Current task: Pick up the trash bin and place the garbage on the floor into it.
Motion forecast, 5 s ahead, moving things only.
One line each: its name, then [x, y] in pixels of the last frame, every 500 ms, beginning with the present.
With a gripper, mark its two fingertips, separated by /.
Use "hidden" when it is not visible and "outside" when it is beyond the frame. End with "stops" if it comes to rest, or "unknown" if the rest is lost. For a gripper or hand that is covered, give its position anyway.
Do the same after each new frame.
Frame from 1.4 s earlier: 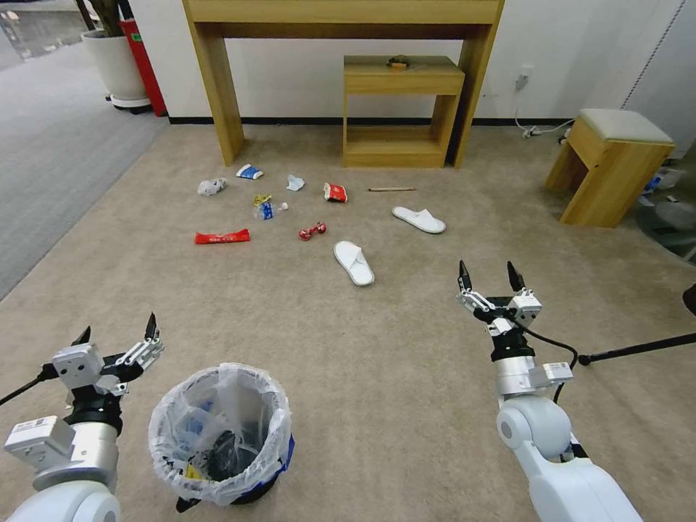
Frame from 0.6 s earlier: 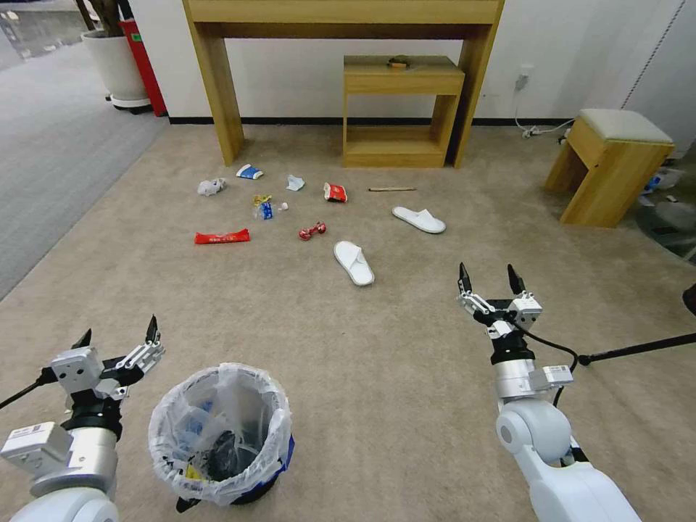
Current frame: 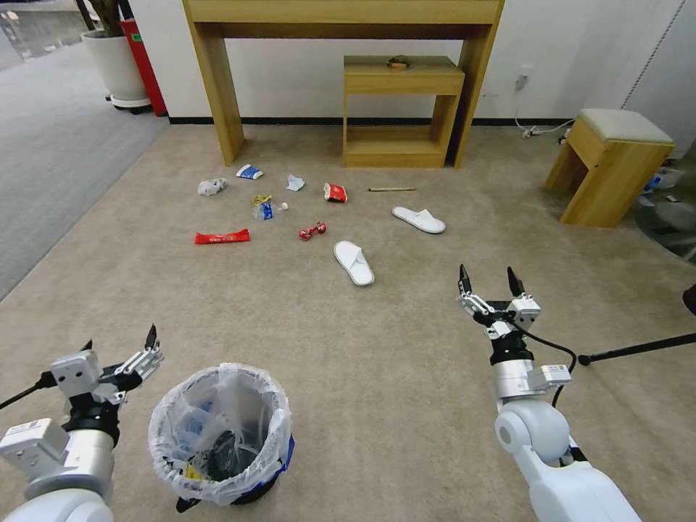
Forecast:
robot's left gripper: [94, 347]/[158, 331] [99, 414]/[161, 390] [107, 461]/[169, 432] [123, 467]/[183, 437] [144, 460]/[198, 430] [152, 456]/[202, 428] [154, 459]/[203, 431] [164, 458]/[199, 437] [181, 452]/[194, 445] [185, 450]/[185, 450] [175, 428]/[176, 428]
robot's right gripper: [508, 270]/[462, 268] [500, 272]/[454, 272] [490, 275]/[445, 277] [478, 277]/[434, 281] [486, 281]/[440, 285] [486, 284]/[441, 288] [485, 286]/[440, 289] [486, 286]/[441, 289] [488, 287]/[443, 290] [485, 289]/[441, 292] [484, 291]/[440, 294]

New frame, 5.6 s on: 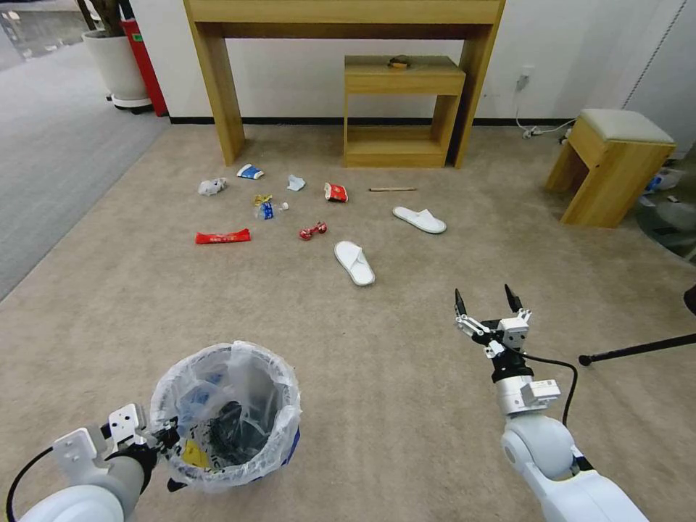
long red wrapper: [223, 237] [223, 237] [220, 244] [233, 250] [256, 251] [294, 252] [331, 252] [332, 254] [331, 267] [330, 288] [330, 308]
white slipper: [355, 263] [355, 263] [355, 271] [371, 277] [398, 279] [440, 281] [480, 283] [483, 286] [489, 302] [502, 327] [514, 354]
robot's right gripper: [506, 287]/[457, 292] [518, 287]/[468, 293] [520, 286]/[470, 292] [518, 287]/[467, 291] [518, 288]/[467, 292] [517, 289]/[466, 293] [517, 289]/[466, 292] [518, 288]/[467, 292] [516, 290]/[465, 294] [512, 290]/[461, 294] [507, 292]/[458, 296]

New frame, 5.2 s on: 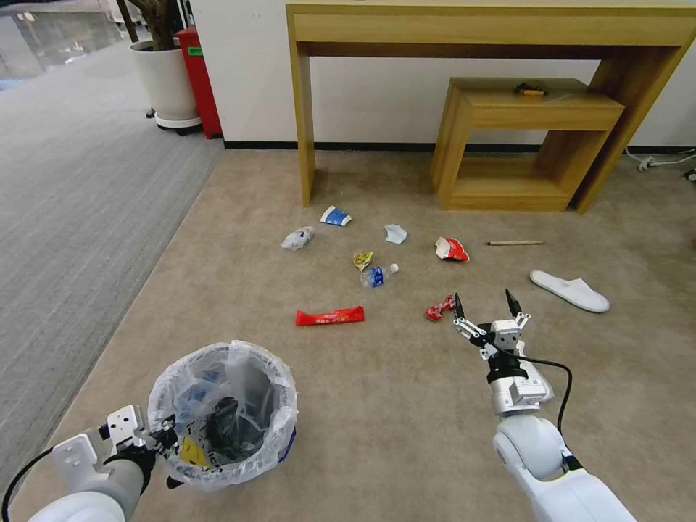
long red wrapper: [329, 316] [329, 337] [332, 348] [329, 359] stops
white slipper: [519, 364] [530, 390] [538, 406] [541, 419] stops
robot's right gripper: [506, 292]/[457, 297] [501, 294]/[453, 299] [498, 295]/[449, 300] [491, 297]/[444, 303] [450, 301]/[412, 310] [412, 321]/[380, 339] [409, 342]/[382, 363] [405, 346]/[380, 369] [387, 345]/[365, 371] [372, 347]/[351, 372] [372, 350]/[350, 374]

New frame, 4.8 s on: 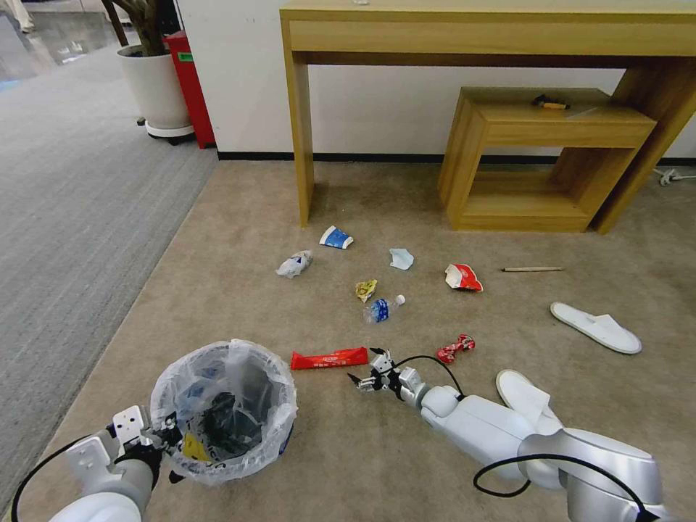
long red wrapper: [329, 359] [329, 359] [330, 359] [330, 359] [332, 355] [335, 349] [338, 343] [326, 343] [318, 323] [306, 289] [284, 268]
robot's right gripper: [371, 350]/[349, 375] [376, 347]/[353, 370] [370, 343]/[349, 365] [370, 346]/[350, 366] [366, 356]/[353, 370] [362, 360]/[355, 368] [356, 366]/[355, 367] [349, 366]/[349, 366] [340, 347]/[340, 347] [325, 313]/[325, 313] [309, 300]/[309, 300]

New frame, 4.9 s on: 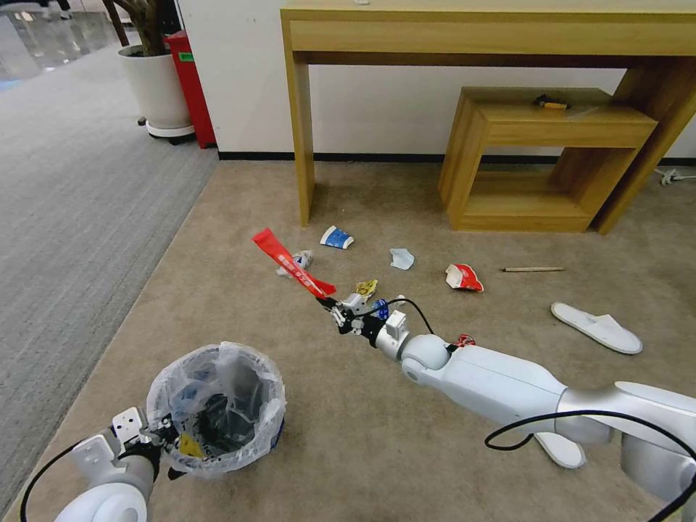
trash bin with plastic liner: [216, 410] [221, 407] [218, 405] [209, 402] [205, 400] stops
long red wrapper: [294, 265] [240, 280] [179, 305] [168, 337] [170, 376] [208, 398] [231, 400] [231, 400] [231, 403] [228, 402] [226, 400]
robot's right gripper: [319, 299]/[319, 299] [271, 315]/[271, 315] [223, 337]/[223, 337] [212, 372]/[212, 372] [226, 383]/[224, 387] [239, 368]/[221, 399] [294, 285]/[260, 316] [409, 268]/[372, 288] [470, 303]/[432, 319] [506, 328]/[466, 339] [498, 328]/[461, 339]

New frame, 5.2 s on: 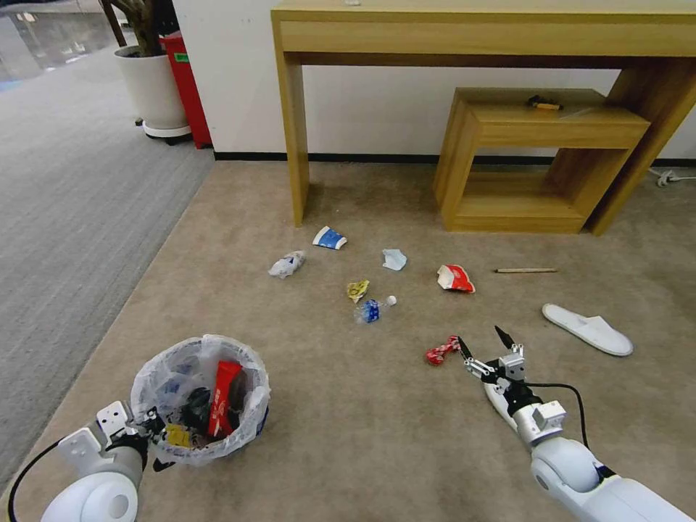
trash bin with plastic liner: [200, 400] [207, 403] [204, 403] [201, 399] [198, 396] stops
long red wrapper: [225, 399] [231, 389] [228, 386] [225, 383] [223, 379] [222, 376] [221, 374] [220, 372] [220, 368] [221, 370] [221, 375]
white slipper: [527, 420] [485, 420] [479, 421] [480, 421] [480, 422] [481, 422] [481, 422] [481, 422] [480, 422] [472, 417] [461, 410]
robot's left gripper: [159, 413]/[159, 413] [163, 416]/[163, 416] [162, 418]/[162, 418] [154, 411]/[154, 411] [152, 404]/[153, 404] [148, 405]/[148, 405] [147, 406]/[147, 406] [144, 404]/[144, 404] [145, 399]/[145, 399] [149, 398]/[149, 398] [151, 408]/[151, 408]
robot's right gripper: [496, 329]/[459, 340] [492, 330]/[456, 341] [490, 349]/[450, 362] [523, 382]/[482, 393] [543, 406]/[500, 417] [524, 408]/[485, 417] [509, 401]/[472, 410] [494, 399]/[459, 406] [478, 401]/[459, 406] [469, 402]/[468, 402] [447, 374]/[447, 374]

